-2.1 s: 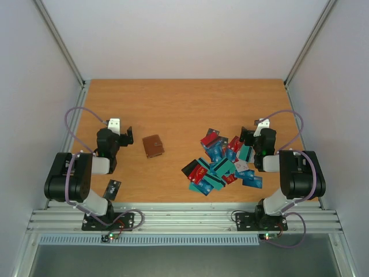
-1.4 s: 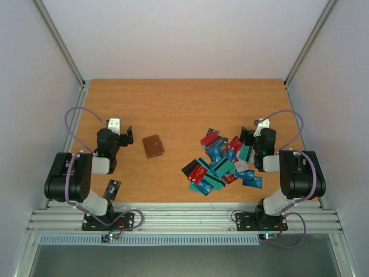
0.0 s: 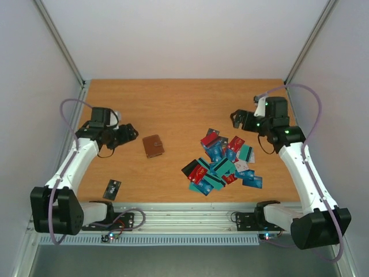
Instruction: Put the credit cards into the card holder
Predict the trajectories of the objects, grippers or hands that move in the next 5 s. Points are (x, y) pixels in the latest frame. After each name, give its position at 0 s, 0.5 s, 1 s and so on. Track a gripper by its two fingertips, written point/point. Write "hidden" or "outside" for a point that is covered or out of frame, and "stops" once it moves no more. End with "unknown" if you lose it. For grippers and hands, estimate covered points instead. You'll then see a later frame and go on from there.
brown leather card holder: (153, 146) (153, 146) (153, 146) (156, 146) (160, 142) (168, 138) (180, 137) (183, 134) (186, 133) (187, 135) (188, 136)
robot's left gripper: (125, 140)/(139, 134) (138, 154)/(148, 149) (144, 153)/(152, 149) (150, 150)/(152, 150) (154, 148)/(155, 147) (160, 141)/(161, 141) (170, 141)/(171, 141) (174, 137)/(174, 136) (175, 136)/(175, 136) (173, 136)/(176, 133) (177, 133)/(179, 131)
robot's right gripper: (230, 120)/(250, 115) (220, 147)/(238, 142) (222, 152)/(239, 146) (222, 154)/(239, 148) (220, 154)/(235, 149) (207, 149)/(218, 146) (200, 140)/(207, 139) (192, 132)/(195, 132) (188, 125)/(188, 125) (190, 126)/(189, 126) (191, 127)/(191, 127)

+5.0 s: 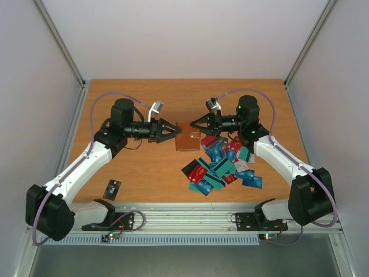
brown leather card holder: (188, 136) (185, 137) (179, 140) (172, 142) (170, 144) (169, 146) (168, 148) (169, 149) (171, 146) (172, 140) (173, 143)
robot's left gripper: (178, 134)/(180, 132) (183, 136)/(183, 136) (175, 139)/(175, 139) (170, 142)/(170, 142) (167, 144)/(168, 144) (167, 146)/(167, 146) (166, 148)/(166, 148) (167, 149)/(167, 148) (168, 146)/(169, 146) (169, 140)/(169, 140) (170, 143)/(170, 143)
robot's right gripper: (191, 127)/(191, 127) (191, 126)/(194, 126) (196, 146)/(205, 143) (177, 149)/(186, 146) (172, 145)/(180, 143) (169, 146)/(176, 144) (171, 148)/(173, 148) (183, 153)/(184, 153) (189, 152)/(197, 150) (185, 151)/(192, 146) (183, 148)/(189, 144)

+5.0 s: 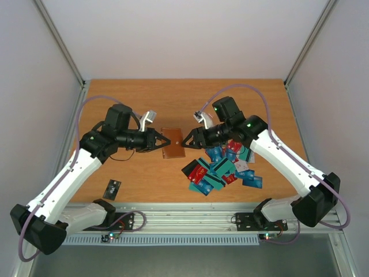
brown leather card holder: (173, 143) (173, 144) (174, 145) (175, 146) (174, 150) (168, 150) (159, 146) (156, 160) (170, 166) (172, 163) (171, 163)
robot's left gripper: (170, 143)/(170, 143) (170, 144)/(171, 144) (171, 145)/(171, 145) (171, 147)/(172, 146) (172, 147)/(174, 147) (155, 154)/(172, 151) (142, 161)/(159, 158) (123, 157)/(140, 152) (135, 157)/(149, 154) (151, 157)/(169, 159) (154, 158)/(172, 162)
robot's right gripper: (183, 148)/(189, 143) (187, 150)/(191, 146) (185, 150)/(187, 148) (183, 152)/(184, 151) (184, 152)/(184, 152) (181, 156)/(181, 156) (169, 150)/(169, 150) (170, 159)/(170, 159) (182, 170)/(182, 170) (182, 165)/(182, 165) (180, 164)/(180, 164)

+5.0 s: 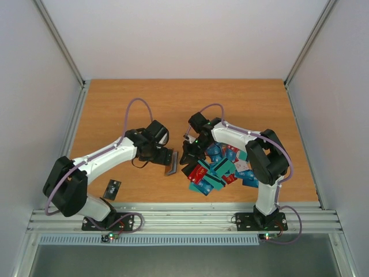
brown leather card holder: (171, 163) (171, 163) (170, 163) (167, 164) (164, 162) (163, 155) (158, 152) (155, 154) (161, 161) (162, 162) (158, 163)
robot's left gripper: (154, 158)/(172, 162) (159, 155)/(178, 158) (158, 158)/(174, 161) (151, 161)/(160, 162) (157, 162)/(157, 162) (157, 152)/(158, 152) (146, 149)/(147, 149) (149, 149)/(149, 149) (155, 156)/(155, 156) (152, 156)/(152, 156) (142, 162)/(149, 161)
robot's right gripper: (181, 164)/(181, 164) (181, 165)/(181, 165) (182, 165)/(182, 165) (182, 165)/(182, 165) (183, 169)/(184, 169) (179, 164)/(188, 162) (180, 160)/(192, 157) (176, 160)/(185, 160) (166, 155)/(168, 156) (165, 158)/(166, 159) (168, 162)/(169, 162)

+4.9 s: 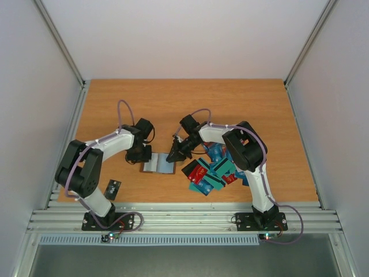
brown leather card holder: (158, 163) (163, 162) (167, 163) stops
robot's left gripper: (142, 162)/(148, 161) (144, 143)/(156, 142) (161, 152)/(169, 151) (169, 153)/(177, 153) (181, 156)/(188, 157) (191, 174)/(196, 176) (188, 175)/(192, 177) (189, 175)/(192, 176) (189, 175)/(191, 176) (191, 175)/(191, 175) (193, 175)/(193, 175)
robot's right gripper: (168, 162)/(169, 162) (169, 163)/(170, 163) (170, 162)/(172, 163) (170, 159)/(173, 159) (176, 155)/(179, 155) (203, 167)/(208, 168) (202, 169)/(208, 171) (204, 170)/(210, 172) (203, 169)/(209, 171) (203, 169)/(208, 170) (201, 169)/(205, 170)

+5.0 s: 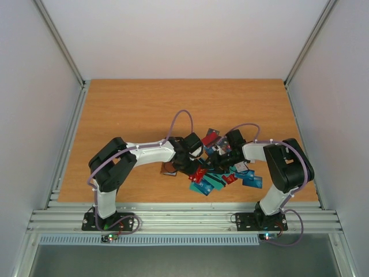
red credit card: (198, 173) (200, 171) (202, 165) (199, 151) (196, 146) (194, 147) (193, 150) (184, 151) (149, 157) (150, 160) (154, 164)
robot's left gripper: (193, 175)/(194, 175) (196, 174)/(197, 174) (185, 169)/(190, 171) (181, 153)/(191, 158) (191, 150)/(195, 151) (192, 150)/(194, 150) (191, 150)/(192, 150) (183, 150)/(183, 150) (148, 154)/(148, 154) (151, 158)/(151, 158) (155, 164)/(155, 164)
robot's right gripper: (201, 169)/(205, 170) (202, 170)/(202, 170) (204, 164)/(204, 164) (201, 146)/(201, 146) (198, 144)/(198, 144) (196, 145)/(196, 145) (195, 147)/(195, 147) (193, 149)/(194, 146) (180, 171)/(189, 171) (174, 174)/(183, 174) (169, 170)/(178, 170)

